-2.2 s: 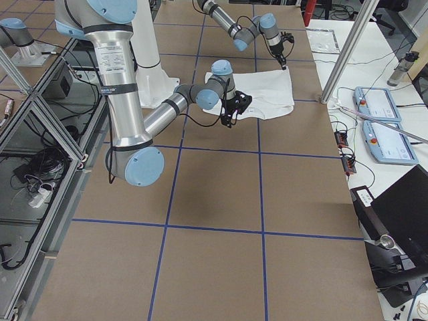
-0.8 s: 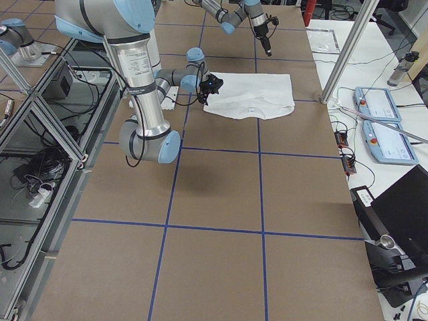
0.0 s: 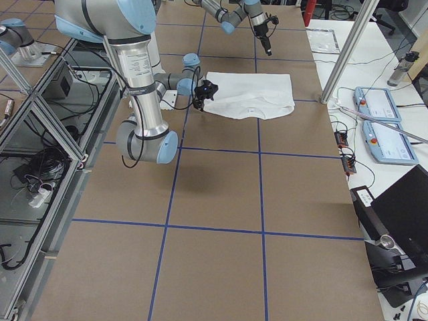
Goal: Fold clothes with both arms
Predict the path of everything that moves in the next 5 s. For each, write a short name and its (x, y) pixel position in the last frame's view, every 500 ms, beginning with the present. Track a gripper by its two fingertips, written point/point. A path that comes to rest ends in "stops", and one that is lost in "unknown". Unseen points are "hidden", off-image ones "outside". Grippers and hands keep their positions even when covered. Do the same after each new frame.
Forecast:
white garment: (249, 95) (249, 95) (250, 95) (249, 95) (248, 95) (247, 96) (247, 96) (247, 96) (245, 96) (232, 95) (229, 96)
robot's left gripper: (267, 53)/(270, 56) (266, 52)/(268, 54) (263, 49)/(265, 51) (239, 64)/(243, 66) (206, 72)/(210, 76) (204, 72)/(208, 76) (206, 73)/(209, 77) (206, 75)/(208, 77) (206, 75)/(206, 75) (196, 70)/(196, 70) (190, 59)/(190, 59)
robot's right gripper: (212, 101)/(202, 111) (210, 106)/(205, 111) (208, 106)/(207, 106) (205, 100)/(204, 101) (204, 100)/(203, 100) (204, 99)/(203, 100) (204, 99)/(203, 100) (204, 98)/(203, 99) (204, 98)/(203, 99) (194, 97)/(193, 98) (188, 90)/(187, 91)

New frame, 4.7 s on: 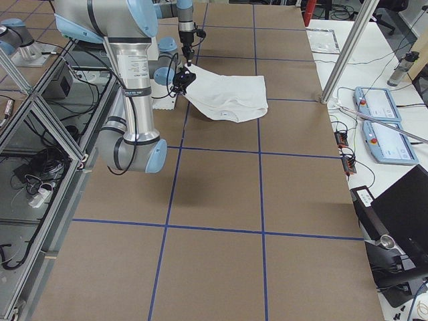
white garment: (227, 95) (231, 97) (236, 98) (240, 97) (245, 96) stops
robot's left gripper: (189, 66)/(189, 66) (203, 58)/(204, 58) (237, 60)/(237, 60) (256, 68)/(256, 68) (265, 60)/(268, 63) (260, 47)/(261, 51) (252, 24)/(247, 29) outside/(248, 6) outside stops
robot's right gripper: (186, 94)/(185, 95) (204, 88)/(203, 89) (240, 94)/(240, 95) (260, 102)/(260, 102) (283, 105)/(278, 113) (284, 129)/(278, 143) (272, 172)/(272, 190) (251, 207)/(253, 230) (244, 205)/(245, 228) (241, 202)/(242, 225) (238, 200)/(238, 223)

